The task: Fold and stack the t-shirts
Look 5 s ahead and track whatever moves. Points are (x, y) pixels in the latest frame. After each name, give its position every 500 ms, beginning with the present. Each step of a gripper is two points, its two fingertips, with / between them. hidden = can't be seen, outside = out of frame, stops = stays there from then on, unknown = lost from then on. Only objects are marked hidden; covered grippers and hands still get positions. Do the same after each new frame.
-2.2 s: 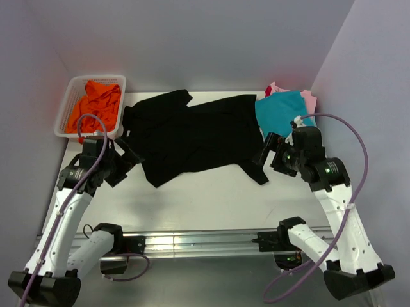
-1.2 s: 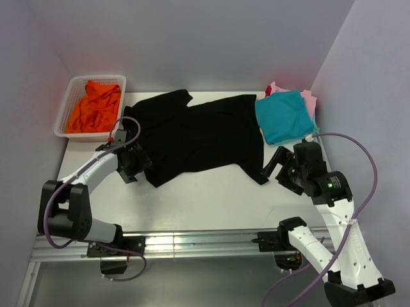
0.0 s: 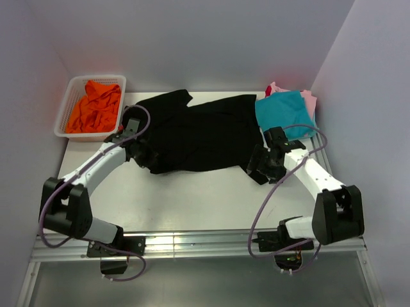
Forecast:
black t-shirt with blue star: (193, 134) (196, 137) (197, 142) (197, 142) (197, 143) (193, 137) (185, 135) (189, 154) (199, 130) (206, 65) (196, 121)
left gripper: (157, 164)/(154, 166) (148, 161)/(145, 163) (142, 169)/(140, 172) (142, 171)/(139, 174) (140, 171)/(138, 173) (135, 159)/(132, 161) (119, 137)/(116, 140) (106, 114)/(103, 118) (104, 74)/(102, 79) (98, 29)/(96, 34) (125, 129)/(123, 133)
right gripper: (248, 172)/(270, 182) (244, 171)/(265, 181) (240, 185)/(263, 196) (242, 188)/(262, 200) (248, 187)/(259, 194) (257, 173)/(260, 176) (287, 151)/(289, 154) (319, 139)/(321, 143) (320, 103)/(321, 108) (326, 53)/(327, 59) (282, 143)/(283, 147)

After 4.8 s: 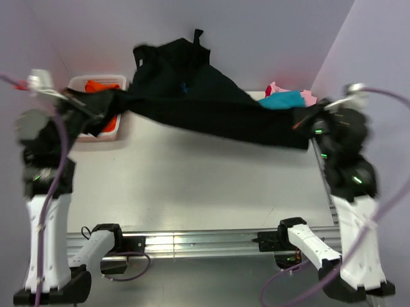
black t-shirt with blue star: (191, 100) (202, 146) (201, 151) (197, 160) (195, 163) (195, 163) (192, 164) (186, 168) stops
left gripper: (114, 95)/(112, 99) (138, 173)/(136, 175) (140, 182)/(136, 186) (139, 175)/(122, 192) (147, 148)/(128, 163) (152, 137)/(139, 145) (148, 150)/(134, 159) (143, 161)/(128, 172) (144, 155)/(125, 169) (149, 137)/(126, 156) (146, 152)/(125, 170)
right gripper: (294, 112)/(295, 117) (267, 183)/(269, 185) (264, 193)/(268, 196) (258, 191)/(274, 202) (250, 143)/(263, 152) (233, 121)/(241, 127) (218, 122)/(227, 129) (200, 120)/(211, 128) (215, 131)/(228, 139) (255, 154)/(270, 161) (244, 194)/(260, 197)

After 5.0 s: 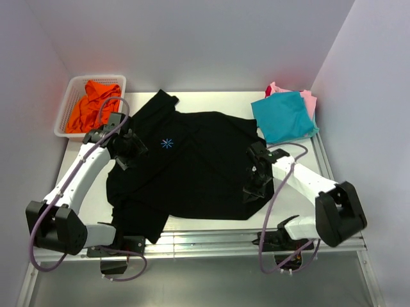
left gripper: (147, 151)/(126, 169) (141, 160)/(120, 179) (141, 162)/(120, 181) (141, 162)/(120, 181) (141, 162)/(120, 181) (142, 163)/(121, 181) (142, 163)/(121, 181) (140, 165)/(119, 182) (136, 165)/(115, 183) stops
right gripper: (244, 195)/(260, 198) (238, 175)/(258, 180) (249, 186)/(268, 193) (248, 186)/(265, 192) (252, 186)/(262, 190) (255, 184)/(265, 187) (256, 190)/(269, 195) (253, 190)/(269, 196) (249, 187)/(265, 193) (250, 189)/(266, 194) (251, 191)/(267, 195)

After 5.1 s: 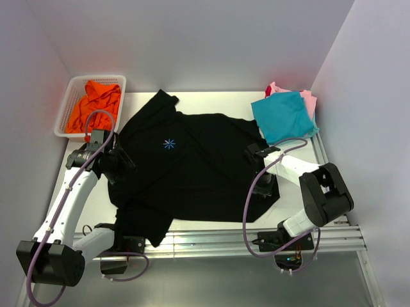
left gripper: (135, 167)/(113, 184) (136, 169)/(114, 186) (137, 170)/(115, 187) (138, 171)/(117, 188) (136, 173)/(115, 190) (136, 178)/(116, 195) (138, 177)/(117, 195) (139, 178)/(118, 196) (139, 180)/(119, 197) (137, 184)/(117, 201) (134, 196)/(116, 211)
right gripper: (252, 192)/(267, 196) (255, 191)/(269, 196) (264, 200)/(274, 208) (263, 194)/(279, 213) (249, 173)/(273, 191) (250, 178)/(274, 188) (251, 189)/(272, 200) (252, 191)/(272, 201) (259, 197)/(273, 207) (263, 197)/(272, 202) (267, 193)/(270, 195)

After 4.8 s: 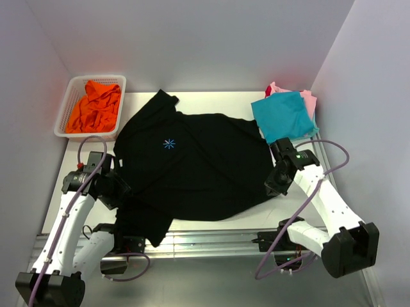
black t-shirt with blue star: (184, 169) (184, 169) (184, 169) (184, 169) (184, 170) (184, 170) (184, 170) (185, 170) (186, 167) (188, 163) (189, 152)
left gripper: (132, 191)/(114, 209) (138, 206)/(119, 217) (162, 220)/(141, 230) (163, 220)/(146, 233) (158, 231)/(141, 241) (158, 232)/(141, 241) (156, 238)/(143, 244) (149, 237)/(146, 239) (151, 223)/(148, 224) (155, 190)/(151, 192) (151, 145)/(142, 149)
right gripper: (268, 193)/(271, 195) (265, 193)/(269, 196) (265, 187)/(268, 191) (263, 186)/(267, 189) (263, 184)/(267, 187) (263, 183)/(267, 186) (263, 182)/(267, 185) (265, 183)/(269, 186) (271, 186)/(274, 189) (273, 175)/(277, 178) (266, 148)/(275, 155)

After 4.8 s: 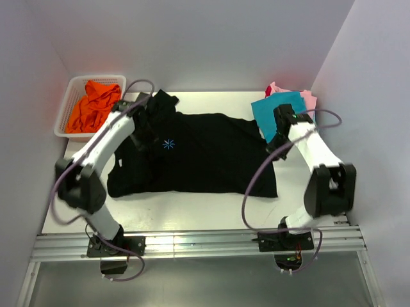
left gripper: (148, 148)/(143, 150) (158, 139)/(139, 148) (157, 145)/(130, 158) (147, 158)/(120, 170) (144, 159)/(118, 171) (143, 161)/(118, 174) (143, 163)/(117, 176) (142, 160)/(116, 175) (139, 158)/(113, 174) (139, 184)/(117, 201) (140, 179)/(120, 197)
right gripper: (268, 150)/(274, 155) (263, 144)/(278, 156) (260, 150)/(279, 168) (260, 166)/(276, 182) (262, 172)/(275, 187) (265, 180)/(271, 189) (266, 178)/(269, 181) (264, 164)/(270, 167) (256, 150)/(276, 161) (257, 166)/(280, 180) (255, 177)/(272, 192)

